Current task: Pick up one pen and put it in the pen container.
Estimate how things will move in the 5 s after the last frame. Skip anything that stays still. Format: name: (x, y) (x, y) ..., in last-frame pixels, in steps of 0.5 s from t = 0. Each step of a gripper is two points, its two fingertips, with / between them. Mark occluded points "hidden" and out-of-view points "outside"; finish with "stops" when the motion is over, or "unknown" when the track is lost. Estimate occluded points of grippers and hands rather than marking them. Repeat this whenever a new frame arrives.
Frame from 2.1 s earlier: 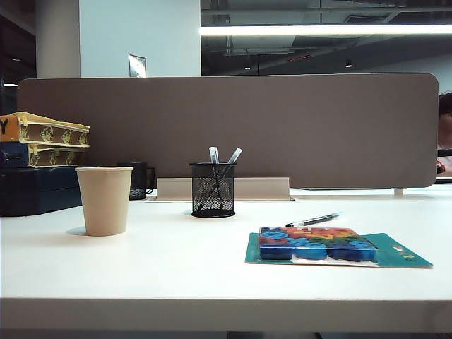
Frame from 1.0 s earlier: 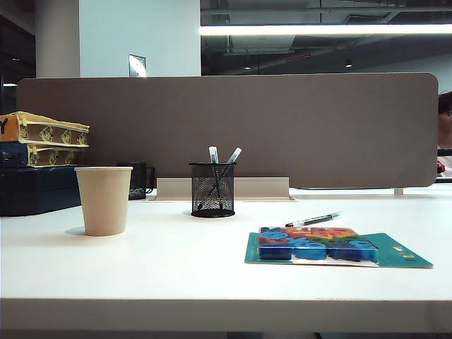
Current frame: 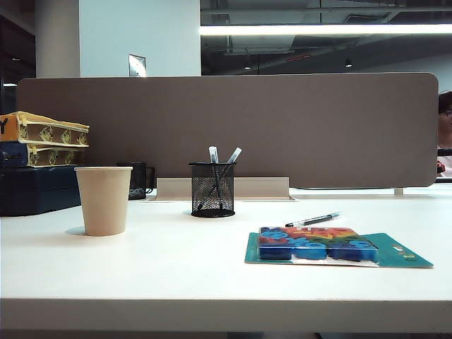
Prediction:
robot's left gripper: outside outside/(6, 9) (50, 5)/outside (86, 50)/(91, 43) (122, 72)/(127, 65) (178, 81)/(184, 75) (202, 97)/(208, 93) (203, 122)/(218, 114) (232, 139)/(246, 134) (255, 159)/(270, 159) (257, 176)/(272, 178)
robot's right gripper: outside outside outside (449, 10)/outside (430, 16)/(443, 29) (418, 24)/(431, 37) (410, 41)/(423, 55) (397, 58)/(411, 72) (392, 75)/(406, 90) (383, 68)/(395, 82) (373, 90)/(384, 104)

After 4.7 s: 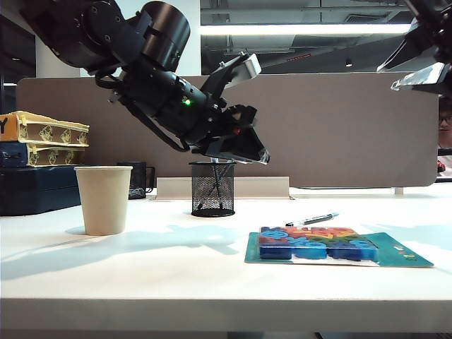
robot's left gripper: (255, 158)/(270, 158) (262, 179)/(277, 180) (277, 169)/(292, 170) (293, 197)/(309, 199) (300, 182)/(316, 183) (298, 190)/(313, 191) (298, 194)/(314, 195) (298, 209)/(314, 210) (298, 218)/(314, 219) (301, 219)/(308, 220) (299, 218)/(301, 219)
robot's right gripper: (379, 71)/(391, 86) (371, 95)/(383, 109) (359, 94)/(370, 108) (354, 94)/(365, 108) (354, 100)/(365, 113) (355, 104)/(366, 117) (355, 113)/(367, 125) (354, 113)/(366, 126) (355, 113)/(367, 126) (355, 117)/(367, 129) (357, 118)/(370, 129)

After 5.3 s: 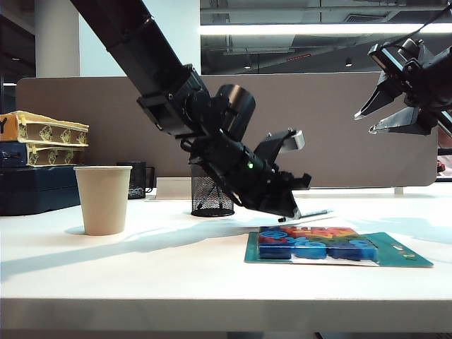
black and clear gel pen: (306, 215) (306, 171) (304, 146) (305, 137) (310, 129) (315, 125) (314, 122) (315, 118) (310, 100) (307, 94) (304, 93)
robot's left gripper: (299, 214)/(300, 214) (293, 166)/(295, 166) (292, 146)/(293, 146) (295, 136)/(297, 136) (298, 125)/(300, 125) (302, 123)/(304, 122) (302, 123)/(304, 123) (297, 130)/(307, 129) (271, 113)/(281, 111) (263, 107)/(272, 105) (260, 119)/(269, 117)
robot's right gripper: (357, 118)/(370, 130) (353, 134)/(365, 147) (340, 116)/(353, 139) (330, 120)/(341, 146) (319, 116)/(328, 141) (318, 121)/(321, 130) (317, 121)/(318, 123) (316, 116)/(317, 119) (311, 96)/(312, 99) (310, 90)/(311, 92) (309, 83)/(310, 86)

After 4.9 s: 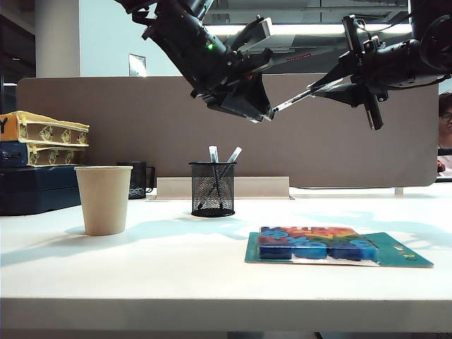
black and clear gel pen: (307, 94) (295, 87) (285, 78) (277, 63) (266, 71) (255, 72) (244, 87) (242, 102) (231, 113) (226, 126) (227, 136)
robot's left gripper: (263, 117)/(272, 115) (243, 103)/(252, 102) (216, 101)/(225, 99) (193, 99)/(201, 98) (177, 104)/(187, 103) (153, 114)/(163, 113) (146, 90)/(158, 88) (138, 85)/(151, 82) (122, 105)/(139, 100) (108, 94)/(125, 89) (95, 75)/(114, 68)
robot's right gripper: (310, 90)/(311, 92) (304, 75)/(305, 77) (289, 75)/(290, 77) (281, 55)/(282, 57) (270, 67)/(271, 69) (259, 63)/(260, 65) (245, 84)/(247, 86) (244, 95)/(245, 96) (231, 108)/(232, 109) (225, 110)/(227, 112) (226, 128)/(228, 129)

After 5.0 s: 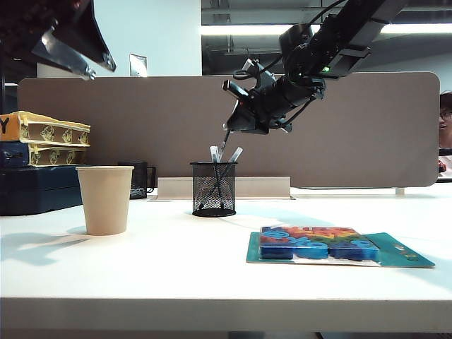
black and clear gel pen: (227, 136) (220, 146) (217, 154) (212, 174) (211, 179) stops
robot's left gripper: (95, 73)/(113, 67) (87, 46)/(106, 38) (83, 45)/(102, 37) (83, 47)/(101, 39) (84, 42)/(103, 35) (82, 44)/(100, 37) (59, 23)/(78, 16) (29, 16)/(49, 8) (4, 14)/(25, 5) outside/(16, 35) outside
robot's right gripper: (226, 129)/(228, 130) (219, 139)/(221, 140) (214, 145)/(218, 148) (214, 144)/(220, 148) (230, 119)/(236, 122) (245, 74)/(253, 78) (266, 29)/(275, 33) (299, 2)/(309, 6) (329, 17)/(340, 21) (370, 28)/(382, 31) (402, 59)/(416, 63)

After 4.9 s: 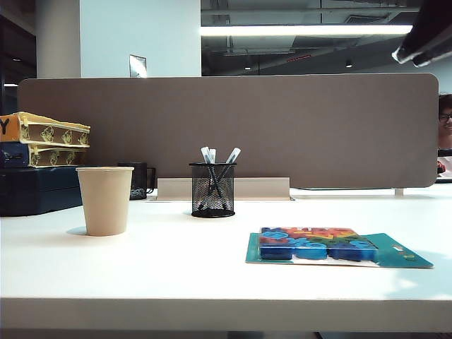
robot's right gripper: (397, 56)/(411, 60) (432, 69)/(447, 72) outside outside outside outside outside outside outside stops

